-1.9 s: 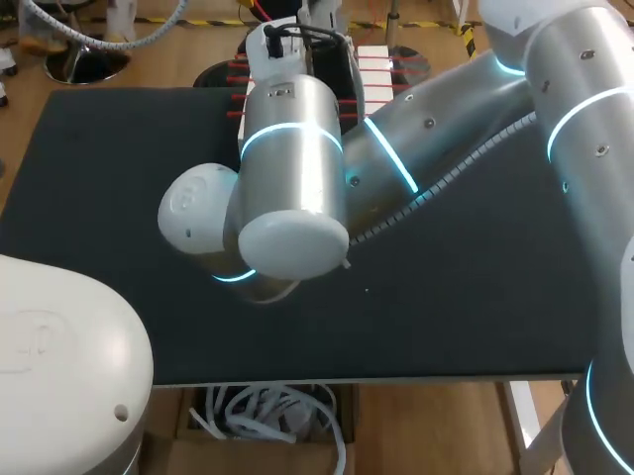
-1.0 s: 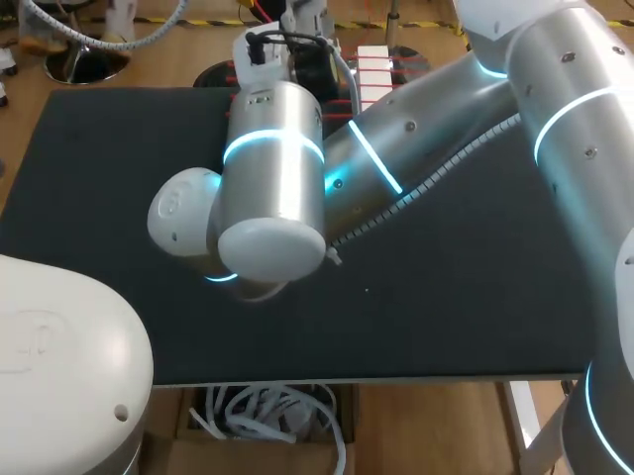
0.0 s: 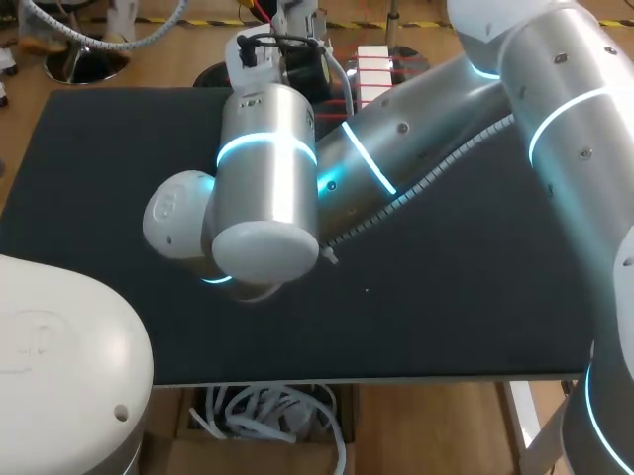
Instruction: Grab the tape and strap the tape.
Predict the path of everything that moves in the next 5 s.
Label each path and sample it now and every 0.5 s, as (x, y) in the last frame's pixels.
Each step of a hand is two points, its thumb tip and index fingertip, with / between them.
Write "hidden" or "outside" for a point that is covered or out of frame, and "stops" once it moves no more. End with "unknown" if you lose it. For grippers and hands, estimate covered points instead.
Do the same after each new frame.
white handheld controller: hidden hidden (611, 359) (608, 360) (604, 361) (601, 361) (598, 362) (597, 363) (598, 364) (603, 368) (610, 372)
robot's right gripper: outside outside outside outside outside outside outside outside outside outside (288, 1)

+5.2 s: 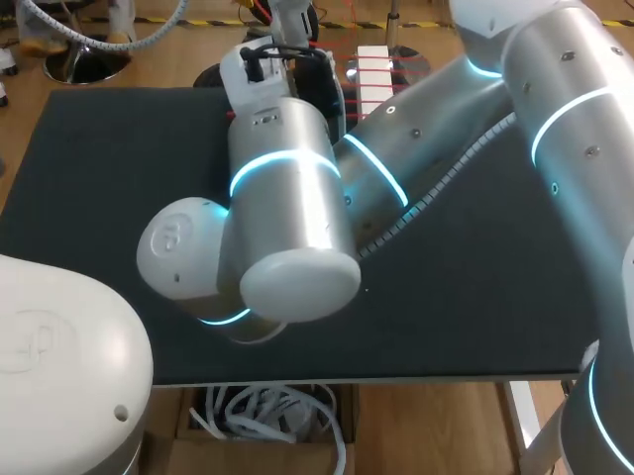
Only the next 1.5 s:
red tape strip: (302, 21) (260, 30) (163, 81) (103, 90)
white handheld controller: (606, 368) (524, 375) (384, 407) (329, 417)
human hand: outside (542, 348)/(498, 381) (394, 379)/(364, 416) (337, 388)/(310, 431)
robot's left gripper: outside (212, 26) (111, 56) (51, 78)

